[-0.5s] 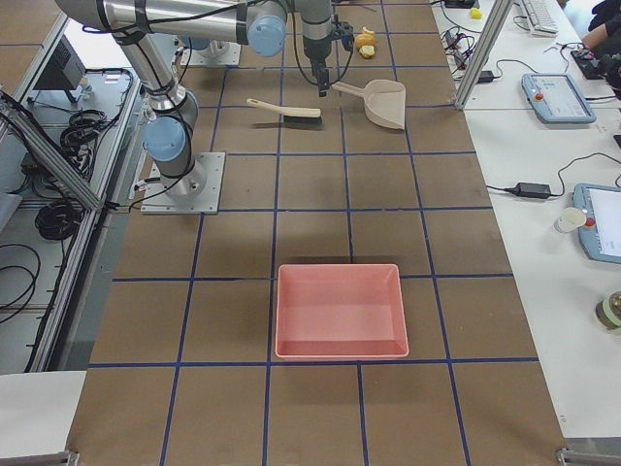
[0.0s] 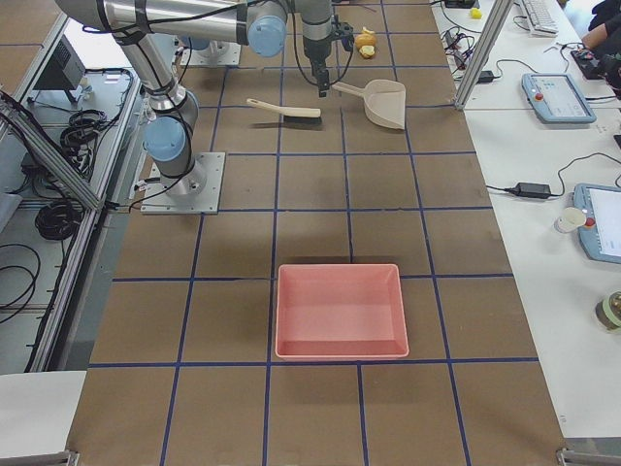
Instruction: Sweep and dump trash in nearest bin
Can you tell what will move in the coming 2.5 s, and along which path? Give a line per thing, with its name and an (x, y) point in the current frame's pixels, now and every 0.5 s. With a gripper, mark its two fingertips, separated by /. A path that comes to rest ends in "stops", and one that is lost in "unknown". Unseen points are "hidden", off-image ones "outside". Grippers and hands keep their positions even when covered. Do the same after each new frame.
left gripper: (323, 97)/(322, 92) (318, 98)/(318, 93) (302, 101)/(301, 96) (285, 104)/(284, 99) (272, 107)/(270, 101) (272, 108)/(269, 102)

